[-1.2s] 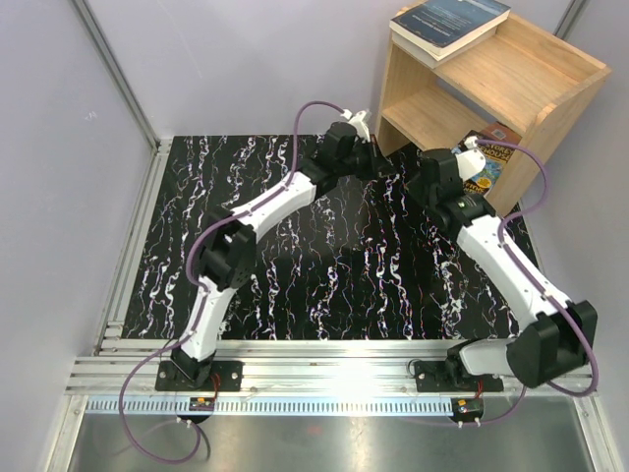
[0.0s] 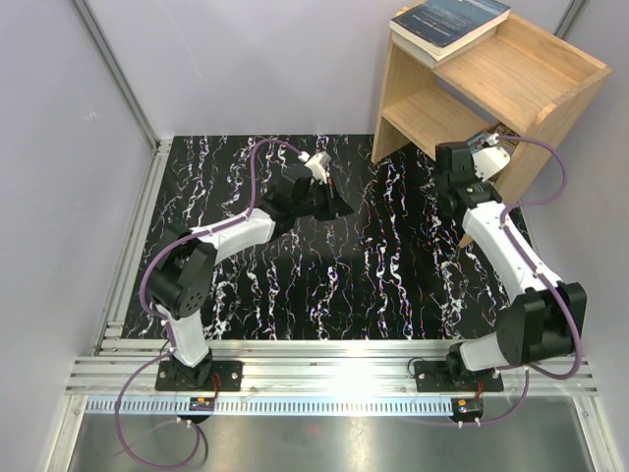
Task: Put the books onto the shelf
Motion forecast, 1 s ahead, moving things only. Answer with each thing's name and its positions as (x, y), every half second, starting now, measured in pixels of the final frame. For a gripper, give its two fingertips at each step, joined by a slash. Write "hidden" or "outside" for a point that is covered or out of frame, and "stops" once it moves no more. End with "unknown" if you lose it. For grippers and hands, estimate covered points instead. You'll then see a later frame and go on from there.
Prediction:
robot's left gripper: (351, 210)/(351, 210) (328, 223)/(336, 223) (247, 210)/(280, 213)
robot's right gripper: (451, 183)/(451, 183) (377, 209)/(408, 217) (411, 227)/(439, 230)

